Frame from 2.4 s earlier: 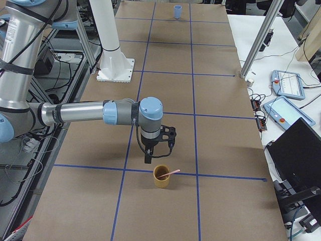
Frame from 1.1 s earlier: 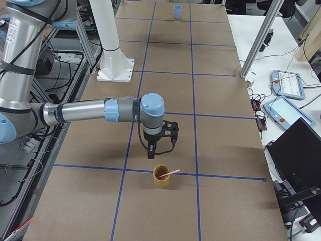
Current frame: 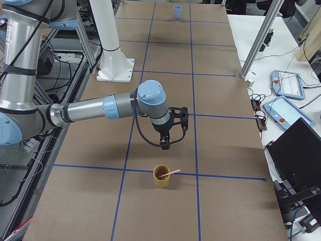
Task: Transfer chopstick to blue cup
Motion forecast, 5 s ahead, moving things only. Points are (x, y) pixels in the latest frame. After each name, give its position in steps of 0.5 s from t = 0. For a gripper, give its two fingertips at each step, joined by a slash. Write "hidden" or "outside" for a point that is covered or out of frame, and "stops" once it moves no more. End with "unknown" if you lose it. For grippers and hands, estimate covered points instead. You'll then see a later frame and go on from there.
blue cup: (178, 12) (178, 12) (178, 12) (178, 12) (179, 11) (181, 10) (183, 9) (180, 28) (177, 44) (174, 55) (171, 66)
robot's left gripper: outside outside/(183, 3) (183, 2)/(180, 6) (181, 7)/(178, 10) (180, 11)/(179, 12) (181, 11)/(181, 11) (184, 7)/(184, 8) (183, 23)/(183, 23) (175, 46)/(175, 47) (171, 62)/(171, 62) (171, 64)/(171, 64)

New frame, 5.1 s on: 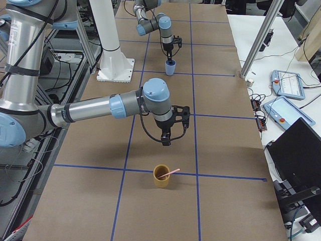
pink chopstick: (168, 174) (168, 174) (168, 174) (168, 174) (168, 174) (168, 174) (168, 174) (168, 173) (169, 170) (170, 167) (171, 163)
robot's left gripper: (171, 64)/(171, 65) (172, 61)/(172, 65) (180, 44)/(179, 49) (192, 22)/(188, 27) (196, 0)/(191, 4) outside/(189, 1) stops
robot's right gripper: (171, 127)/(169, 144) (171, 127)/(169, 144) (171, 127)/(169, 144) (171, 130)/(170, 147) (170, 143)/(168, 160) (176, 162)/(173, 179) (180, 164)/(178, 176) (180, 167)/(180, 173) (179, 164)/(179, 166) (180, 161)/(180, 163) (183, 156)/(183, 158)

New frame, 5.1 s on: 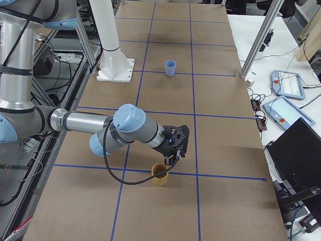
pink chopstick: (171, 163) (180, 140) (186, 116) (184, 87) (182, 59) (179, 60) (176, 61) (175, 63) (174, 64) hidden hidden
robot's left gripper: outside/(187, 2) outside/(184, 3) outside/(180, 2) outside outside outside outside outside outside outside/(178, 0) outside
robot's right gripper: (184, 154)/(184, 156) (195, 135)/(195, 137) (201, 109)/(201, 110) (198, 76)/(197, 78) (191, 58)/(191, 59) (187, 51)/(187, 52) (183, 57)/(182, 58) (182, 58)/(180, 60) (190, 53)/(184, 59) (201, 68)/(197, 76) (203, 97)/(203, 108)

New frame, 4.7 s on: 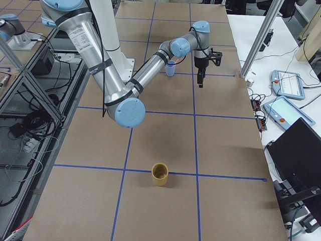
robot's right gripper: (203, 78)/(201, 88) (200, 108)/(202, 121) (183, 138)/(184, 154) (167, 158)/(166, 175) (165, 160)/(165, 178) (165, 162)/(164, 180) (165, 157)/(165, 175) stops

